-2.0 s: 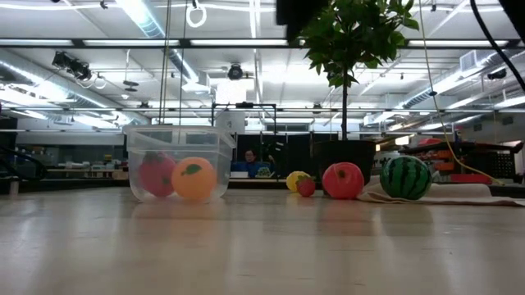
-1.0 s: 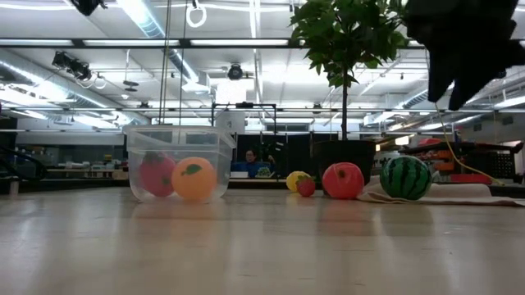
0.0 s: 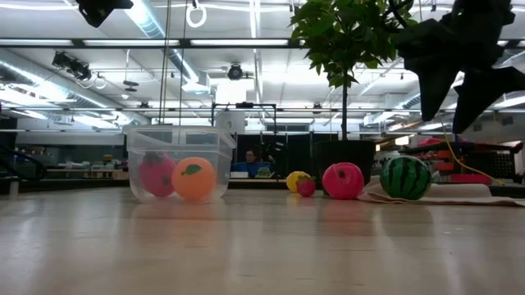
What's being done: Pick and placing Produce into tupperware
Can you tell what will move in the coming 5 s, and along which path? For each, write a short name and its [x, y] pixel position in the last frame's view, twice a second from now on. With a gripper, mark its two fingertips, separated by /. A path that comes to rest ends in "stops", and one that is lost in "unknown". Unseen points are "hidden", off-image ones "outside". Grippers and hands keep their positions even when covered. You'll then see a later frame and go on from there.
green striped toy watermelon: [405, 179] [405, 179] [405, 179] [405, 179] [405, 179] [402, 179] [399, 179] [377, 149] [338, 89] [296, 11] [288, 8]
robot's left gripper: [131, 11]/[126, 1] [131, 11]/[126, 1] [131, 11]/[126, 2] [131, 11]/[126, 2] [130, 12]/[126, 2] [130, 12]/[126, 2] [130, 12]/[126, 2] [129, 11]/[124, 1] [129, 11]/[124, 1] [128, 10]/[123, 1] outside
robot's right gripper: [424, 126]/[454, 136] [400, 130]/[437, 144] [382, 152]/[435, 166] [376, 164]/[431, 175] [366, 174]/[421, 185] [370, 175]/[416, 184] [373, 176]/[413, 183] [369, 162]/[407, 168] [310, 69]/[344, 91] outside/[306, 33] outside/[297, 29]

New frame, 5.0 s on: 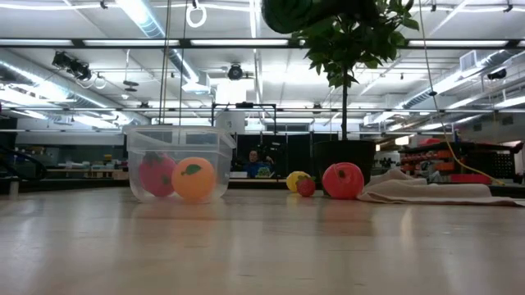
green striped toy watermelon: [288, 8] [262, 0] [203, 0] [186, 13] [182, 60] [187, 81] [192, 103] [196, 118] [196, 122] stops
robot's left gripper: outside outside outside outside outside [76, 5]/[73, 1] [77, 6]/[73, 2] [77, 6]/[73, 2] [77, 6]/[73, 2] [77, 6]/[73, 2] [74, 2]/outside
robot's right gripper: outside/[297, 29] outside/[270, 18] outside/[203, 5] outside/[194, 20] [171, 46]/[188, 68] [177, 52]/[192, 72] [187, 80]/[197, 93] [187, 117]/[197, 125] [188, 117]/[198, 124] stops

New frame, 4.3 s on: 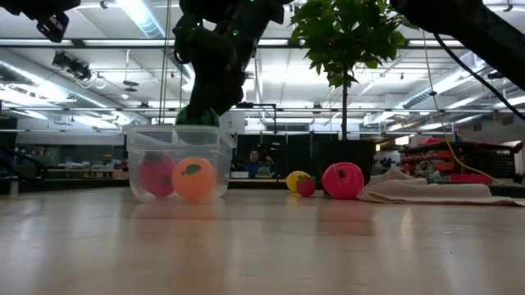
green striped toy watermelon: [197, 125] [197, 125] [197, 125] [197, 125] [196, 154] [197, 174] stops
robot's left gripper: [77, 6]/[73, 2] [77, 5]/[73, 2] [74, 2]/outside [78, 7]/[78, 6] [78, 7]/[77, 5] [79, 7]/[76, 4] [80, 8]/[77, 4] [98, 24]/[96, 22] [138, 24]/[137, 22] stops
robot's right gripper: [191, 118]/[201, 126] [191, 118]/[201, 126] [191, 118]/[201, 126] [191, 117]/[201, 126] [192, 119]/[205, 127] [193, 120]/[206, 127] [214, 82]/[221, 90] outside/[271, 19] outside/[347, 4] [368, 38]/[389, 52] [346, 89]/[390, 101]

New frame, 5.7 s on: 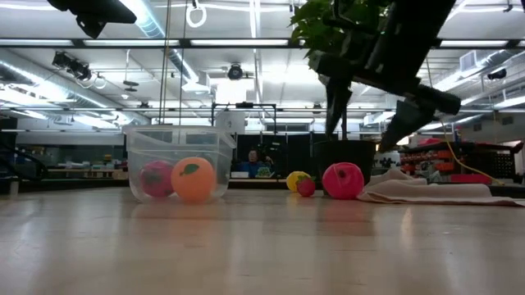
red toy apple: [343, 181] [343, 181] [342, 181] [338, 181] [337, 181] [335, 180] [330, 171] [309, 127] [288, 83] [269, 63] [231, 28]
robot's left gripper: [135, 26]/[134, 25] [133, 30]/[132, 29] [131, 32]/[131, 31] [128, 36]/[128, 36] [127, 37]/[127, 37] [127, 37]/[126, 36] [127, 37]/[126, 36] [127, 37]/[127, 37] [127, 37]/[127, 36] [107, 31]/[106, 30] outside
robot's right gripper: [325, 142]/[377, 155] [318, 166]/[367, 174] [312, 168]/[359, 175] [311, 185]/[361, 190] [309, 183]/[357, 188] [315, 185]/[352, 189] [316, 185]/[351, 188] [300, 163]/[336, 169] [263, 94]/[301, 109] [255, 78]/[284, 89] [213, 34]/[241, 53]

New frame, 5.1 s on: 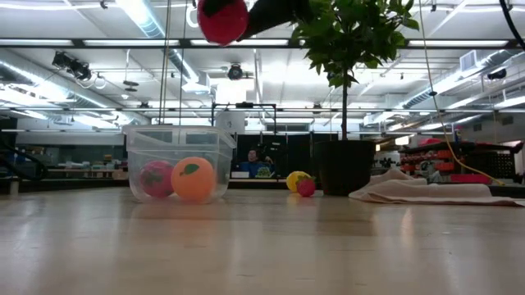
red toy apple: [222, 19] hidden hidden [196, 5] [181, 30] [174, 55] [174, 106] [181, 118] [184, 120] [183, 124] [179, 134]
robot's right gripper: [206, 24]/[235, 44] outside outside outside/[204, 17] [169, 23]/[189, 44] [158, 54]/[179, 72] [164, 113]/[187, 120] [170, 120]/[193, 126] [174, 123]/[197, 128] stops

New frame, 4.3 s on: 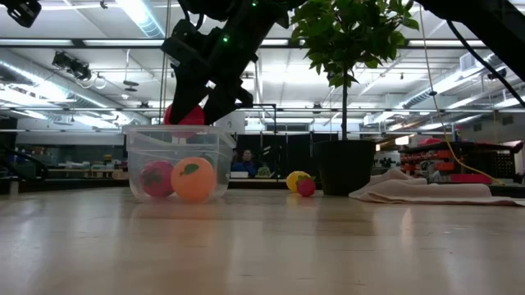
red toy apple: [185, 120] [181, 130] [177, 141] [174, 149] stops
robot's left gripper: outside outside outside outside outside outside outside outside outside [127, 1]/[127, 0] [133, 6]/[132, 6]
robot's right gripper: [174, 123]/[196, 128] [174, 122]/[197, 128] [171, 121]/[200, 128] [168, 119]/[196, 126] [197, 45]/[223, 63] [326, 55]/[336, 67] [387, 40]/[397, 55] outside outside outside outside/[397, 1]

